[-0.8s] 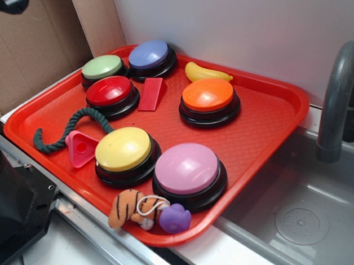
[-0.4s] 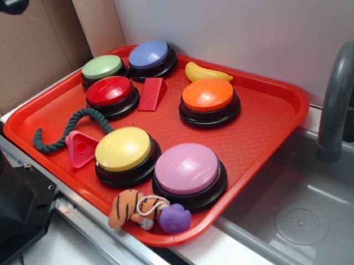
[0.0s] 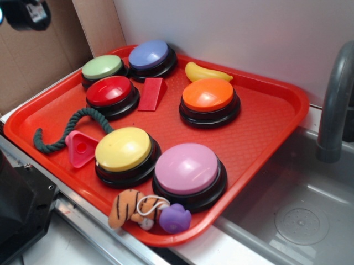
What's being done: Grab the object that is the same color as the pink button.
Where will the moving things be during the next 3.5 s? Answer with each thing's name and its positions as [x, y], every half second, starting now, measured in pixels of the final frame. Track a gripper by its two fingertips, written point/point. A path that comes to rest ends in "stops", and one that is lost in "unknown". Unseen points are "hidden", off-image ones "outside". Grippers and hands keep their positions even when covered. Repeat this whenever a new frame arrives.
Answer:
pink triangular cup: [81, 148] [81, 148] [81, 148] [81, 148] [86, 146] [92, 143] [93, 142] [81, 119]
robot's right gripper: [2, 30]/[40, 31] [19, 74]/[69, 61] [40, 106]/[87, 90] [58, 132]/[100, 115] [71, 151]/[109, 131] [82, 151]/[110, 137] [89, 148]/[108, 138] [77, 126]/[98, 119]

